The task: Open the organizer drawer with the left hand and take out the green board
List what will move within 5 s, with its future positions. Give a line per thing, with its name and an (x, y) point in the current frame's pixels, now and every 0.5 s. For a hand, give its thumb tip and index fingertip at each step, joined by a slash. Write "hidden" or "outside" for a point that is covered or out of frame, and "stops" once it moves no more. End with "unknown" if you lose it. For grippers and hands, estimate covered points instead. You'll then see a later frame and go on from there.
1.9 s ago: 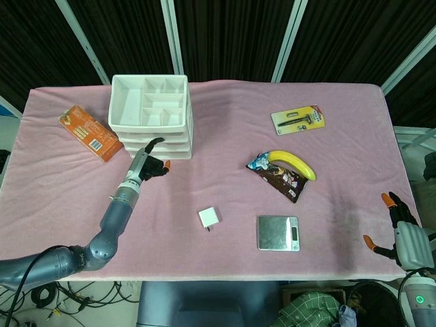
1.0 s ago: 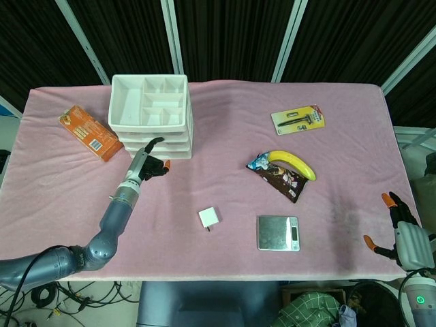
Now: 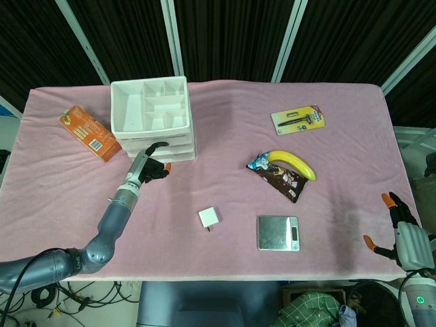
clear plastic drawer: (153, 119) (153, 120) (153, 121) (153, 121) (153, 121) (153, 121) (153, 132) (153, 142) (153, 148) (153, 152) (153, 152)
small green circuit board: hidden hidden hidden hidden hidden hidden (151, 149) (152, 151) (152, 157) stops
small red cap: hidden hidden hidden hidden hidden hidden (127, 138) (127, 140) (127, 145) stops
teal binder clip: hidden hidden hidden hidden hidden hidden (136, 144) (136, 148) (136, 154) stops
left robot hand: (170, 163)/(169, 144) (167, 169)/(170, 154) (162, 172)/(167, 154) (148, 168)/(154, 143) (139, 165)/(144, 140) (137, 164)/(141, 141) (138, 165)/(142, 152) (139, 170)/(144, 163) (139, 176)/(144, 165) (139, 181)/(143, 157) (138, 166)/(141, 146)

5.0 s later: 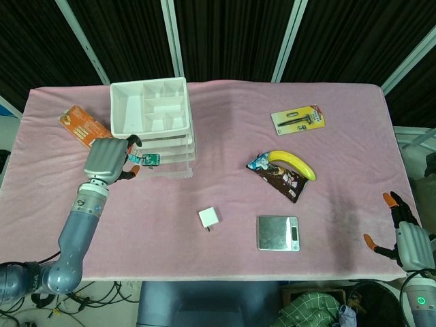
small green circuit board: (151, 160) (151, 160) (151, 160) (152, 160) (152, 161) (151, 162) (152, 163) (154, 160) (155, 159) (147, 172) (125, 218)
left robot hand: (138, 166)/(141, 146) (138, 164)/(138, 148) (143, 166)/(143, 151) (147, 167)/(147, 154) (148, 169)/(149, 156) (148, 170)/(149, 157) (149, 170)/(151, 157) (150, 167)/(153, 154) (150, 166)/(154, 152) (142, 177)/(146, 164) (119, 223)/(125, 211)

